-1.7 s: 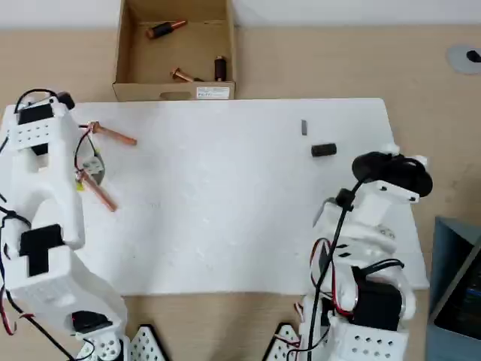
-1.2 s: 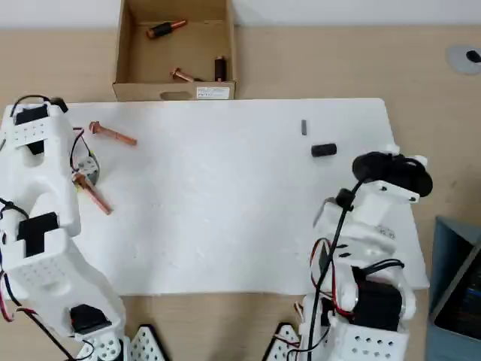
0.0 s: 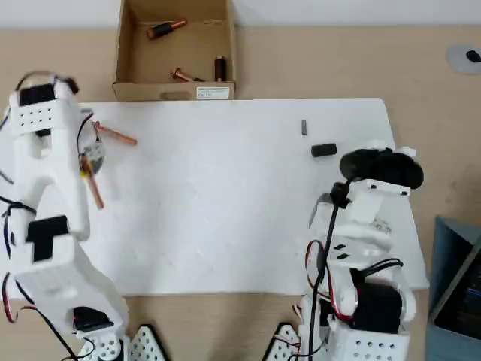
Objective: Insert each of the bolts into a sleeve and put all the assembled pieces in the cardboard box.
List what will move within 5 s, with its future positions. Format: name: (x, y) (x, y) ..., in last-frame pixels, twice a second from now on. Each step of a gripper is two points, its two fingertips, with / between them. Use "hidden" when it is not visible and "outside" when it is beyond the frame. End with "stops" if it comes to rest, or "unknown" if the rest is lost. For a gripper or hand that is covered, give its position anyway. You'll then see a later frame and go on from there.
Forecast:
copper bolt: (92, 183) (119, 162) (129, 167) (129, 180) (152, 182) (174, 185) (187, 192) (200, 202) (213, 212) (218, 212) (224, 213)
left gripper: (83, 172)/(92, 168) (110, 145)/(121, 143) (123, 147)/(137, 146) (118, 161)/(131, 158) (137, 169)/(151, 165) (155, 176)/(170, 171) (168, 183)/(183, 178) (181, 192)/(196, 188) (193, 200)/(209, 198) (165, 192)/(177, 190) (137, 183)/(144, 182)
right gripper: (343, 196)/(357, 199) (344, 194)/(358, 195) (322, 199)/(336, 196) (296, 195)/(310, 190) (249, 207)/(261, 198) (210, 217)/(222, 204) (211, 217)/(223, 204) (211, 217)/(223, 204) (211, 217)/(223, 204) (215, 217)/(227, 204) (218, 217)/(230, 204)

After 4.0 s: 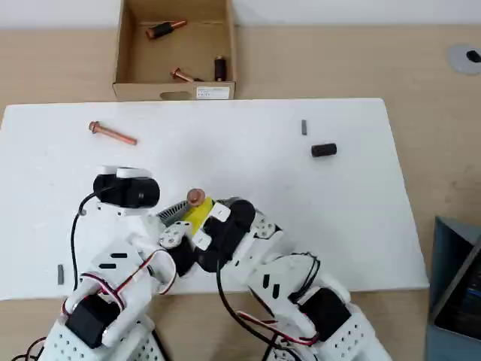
copper bolt: (213, 212) (218, 212) (224, 213) (227, 213) hidden hidden hidden hidden hidden (183, 41) (177, 40)
black sleeve: (215, 212) (219, 212) (223, 211) (225, 211) hidden hidden hidden hidden hidden (180, 44) (175, 42)
copper bolt with black sleeve: (190, 79) (190, 79) (190, 79) (190, 79) (190, 79) (190, 79) (190, 79) (190, 79) (185, 85) (182, 89) (182, 89)
left gripper: (193, 200)/(209, 198) (165, 192)/(177, 190) (137, 183)/(144, 182) (117, 187)/(122, 186) (109, 209)/(115, 209) (106, 218)/(113, 217) stops
right gripper: (211, 217)/(223, 204) (215, 217)/(227, 204) (218, 217)/(230, 204) (227, 206)/(240, 194) (245, 178)/(258, 169) (237, 143)/(249, 136) (211, 104)/(223, 96) (186, 65)/(196, 57) (180, 55)/(192, 47) (180, 50)/(196, 40) (195, 43)/(213, 29)

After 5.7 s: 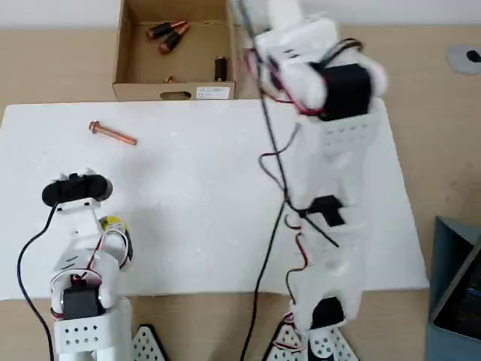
right gripper: (270, 47)/(289, 36) (328, 80)/(349, 80) (335, 98)/(354, 105) (330, 111)/(345, 125) (325, 124)/(337, 144) (322, 135)/(335, 156) (320, 138)/(334, 159) (319, 142)/(332, 161) (317, 146)/(329, 160) (315, 149)/(327, 158) (316, 146)/(327, 153)

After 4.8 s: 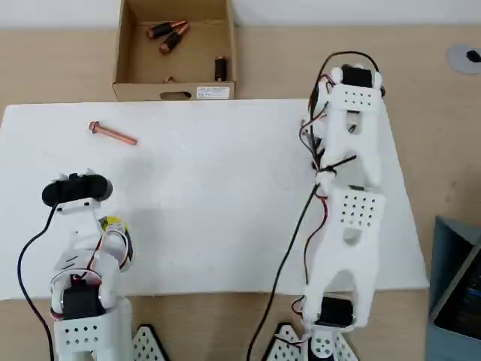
left gripper: (106, 218)/(113, 217) (106, 218)/(113, 217) (106, 218)/(113, 217) (105, 218)/(112, 217) (101, 215)/(107, 213) (96, 212)/(103, 210) (91, 190)/(99, 186) (93, 153)/(104, 144) (99, 140)/(113, 126) (96, 138)/(110, 121) (94, 140)/(104, 127)
right gripper: (315, 153)/(326, 161) (317, 135)/(328, 142) (319, 116)/(330, 122) (321, 107)/(333, 113) (327, 139)/(340, 143) (333, 171)/(346, 173) (339, 191)/(353, 192) (345, 191)/(359, 194) (349, 190)/(363, 193) stops

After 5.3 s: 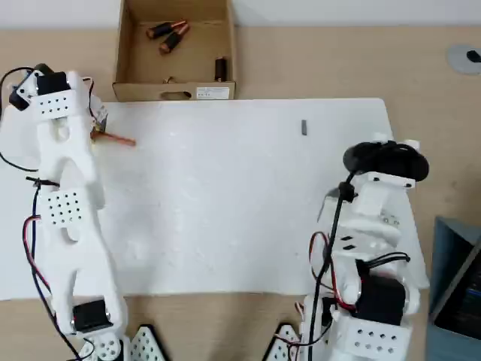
copper bolt: (112, 138) (106, 125) (110, 89) (118, 113) (125, 151) (133, 177) (142, 190) (160, 194) (182, 196) stops
black sleeve: hidden hidden hidden hidden hidden hidden hidden (224, 210) (209, 218) stops
left gripper: (93, 141)/(100, 130) (94, 119)/(101, 112) (96, 80)/(105, 73) (106, 98)/(117, 92) (118, 130)/(131, 126) (124, 156)/(139, 153) (128, 174)/(142, 170) (143, 180)/(158, 174) (163, 180)/(179, 173) stops
right gripper: (349, 190)/(363, 193) (352, 190)/(366, 193) (357, 189)/(372, 191) (344, 189)/(358, 189) (325, 189)/(340, 187) (304, 191)/(318, 188) (265, 201)/(278, 194) (219, 217)/(231, 205) (204, 224)/(216, 211) stops

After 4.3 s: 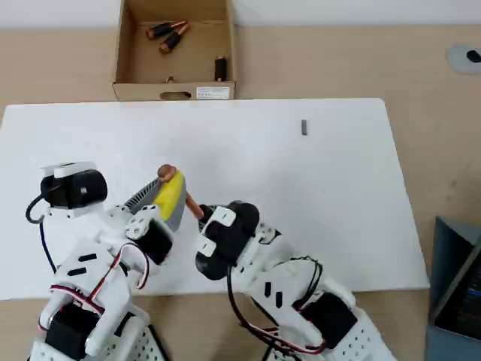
copper bolt: (183, 194) (183, 196) (184, 198) (196, 212) (205, 219) hidden (213, 225) (229, 217) (235, 169) (226, 98) hidden
black sleeve: (209, 218) (208, 219) (207, 220) (209, 219) (210, 219) hidden (210, 221) (227, 213) hidden hidden (219, 45)
left gripper: (165, 178)/(180, 171) (165, 180)/(180, 173) (166, 183)/(181, 176) (179, 198)/(194, 195) (186, 206)/(211, 204) (184, 200)/(213, 202) (171, 189)/(197, 191) (120, 184)/(133, 183) (97, 195)/(102, 194) (105, 213)/(112, 212) (107, 217)/(113, 216)
right gripper: (204, 224)/(216, 211) (203, 225)/(215, 211) (202, 226)/(214, 212) (204, 225)/(216, 212) (205, 224)/(217, 211) (204, 224)/(216, 210) (203, 225)/(215, 211) (221, 219)/(233, 207) (229, 172)/(242, 162) (224, 103)/(237, 94) (214, 50)/(227, 42)

